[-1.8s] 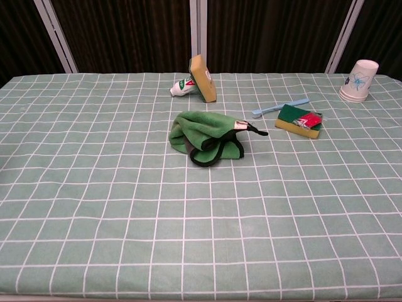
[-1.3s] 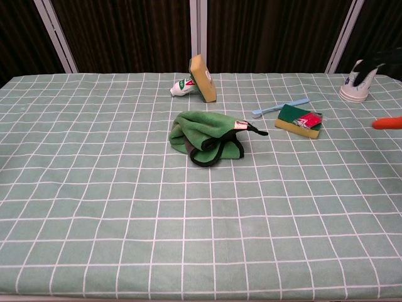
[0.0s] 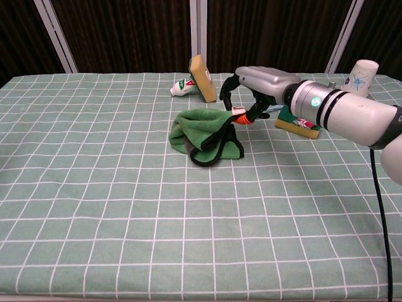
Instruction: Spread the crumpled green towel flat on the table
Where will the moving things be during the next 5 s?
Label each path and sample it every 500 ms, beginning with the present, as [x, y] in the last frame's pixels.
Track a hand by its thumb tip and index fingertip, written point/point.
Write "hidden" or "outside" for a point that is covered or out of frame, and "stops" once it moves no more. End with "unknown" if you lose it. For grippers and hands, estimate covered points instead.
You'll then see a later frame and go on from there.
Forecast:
green towel with black trim: [207, 135] [225, 103] [256, 74] [213, 94] [232, 73] [258, 73] [214, 109] [178, 117] [171, 118] [171, 117] [173, 114]
left robot hand: outside outside [40, 87]/[48, 32] [48, 107]/[53, 64] [60, 99]/[60, 72] [60, 97]/[60, 73] [73, 88]/[74, 75] [98, 86]/[99, 83] [130, 112]/[128, 97] [135, 136]/[130, 118] [130, 137]/[123, 127]
right robot hand: [235, 120]/[229, 109] [248, 60]/[238, 44] outside [224, 29]/[210, 21] [233, 2]/[221, 0] outside [201, 30]/[188, 19] [168, 47]/[158, 35] [156, 51]/[148, 39] [159, 44]/[153, 31] [166, 41]/[159, 28]

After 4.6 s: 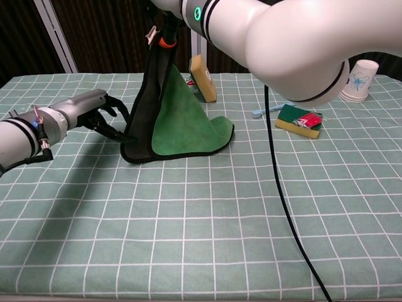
green towel with black trim: [171, 116] [174, 113] [172, 106] [176, 75] [165, 89] [157, 107] [162, 140] [160, 155] [161, 167] [160, 193] [171, 203]
left robot hand: [135, 141]/[129, 123] [129, 136]/[121, 128] [116, 126]/[111, 119] [85, 69]/[84, 58] [85, 68]/[84, 58] [86, 78]/[83, 68] [88, 123]/[79, 116] [84, 157]/[74, 149] [95, 184]/[85, 177] [75, 232]/[112, 189] [58, 223]/[104, 182]
right robot hand: [160, 42]/[154, 29] [168, 40]/[160, 28] [188, 40]/[180, 26] [215, 6]/[205, 0] [194, 37]/[188, 27] [182, 73]/[179, 60] [204, 120]/[202, 108] [219, 152]/[215, 140] [234, 184]/[227, 172] [244, 208]/[232, 199] [247, 247]/[200, 189]

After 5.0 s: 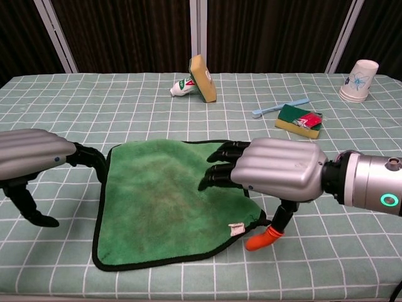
green towel with black trim: [171, 203] [173, 204] [175, 204] [175, 204] [175, 204] [175, 204] [175, 205] [183, 199] [193, 185] stops
left robot hand: [58, 223]/[104, 182] [55, 162]/[85, 123] [43, 159]/[71, 118] [39, 161]/[66, 121] [35, 164]/[62, 124] [33, 167]/[60, 126] [30, 167]/[58, 125] [28, 165]/[55, 122] [26, 167]/[53, 124] [13, 150]/[36, 106] outside
right robot hand: [247, 247]/[200, 189] [256, 150]/[227, 108] [247, 126]/[241, 127] [234, 137]/[236, 132] [222, 145]/[231, 137] [215, 150]/[227, 140] [220, 151]/[229, 142] [226, 136]/[234, 129] [235, 127]/[242, 121] [240, 123]/[227, 75] [378, 84]/[367, 22]

